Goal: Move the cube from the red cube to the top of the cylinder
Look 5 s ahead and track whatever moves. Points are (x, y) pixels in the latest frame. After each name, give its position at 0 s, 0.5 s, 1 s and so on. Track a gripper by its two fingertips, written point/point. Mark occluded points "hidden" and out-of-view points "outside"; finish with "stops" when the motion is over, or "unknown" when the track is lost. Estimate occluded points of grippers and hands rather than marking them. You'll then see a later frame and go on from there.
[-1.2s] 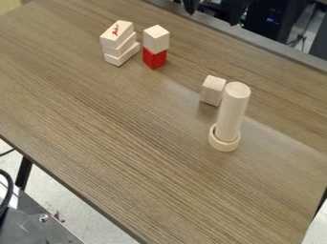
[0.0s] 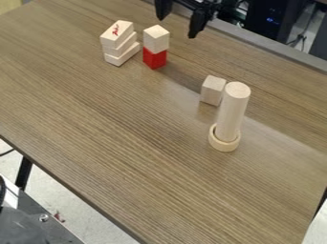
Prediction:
wooden cube: (156, 39) (156, 39) (156, 39) (156, 39) (154, 38) (153, 31) (161, 15) hidden hidden hidden (228, 41)
robot gripper: (161, 19)/(192, 37) (150, 19)/(176, 38) (147, 17)/(170, 35) (147, 22)/(168, 38) (145, 25)/(161, 39) (144, 20)/(160, 33) (151, 4)/(169, 16) outside outside outside (213, 28)/(240, 42)

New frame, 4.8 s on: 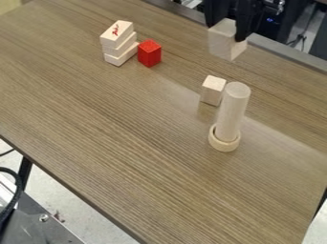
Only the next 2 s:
wooden cube: (227, 39) (230, 46) (237, 62) (238, 72) (239, 75)
robot gripper: (212, 26)/(240, 40) (215, 33)/(243, 47) (224, 47)/(249, 66) (226, 57)/(251, 75) (227, 61)/(252, 78)

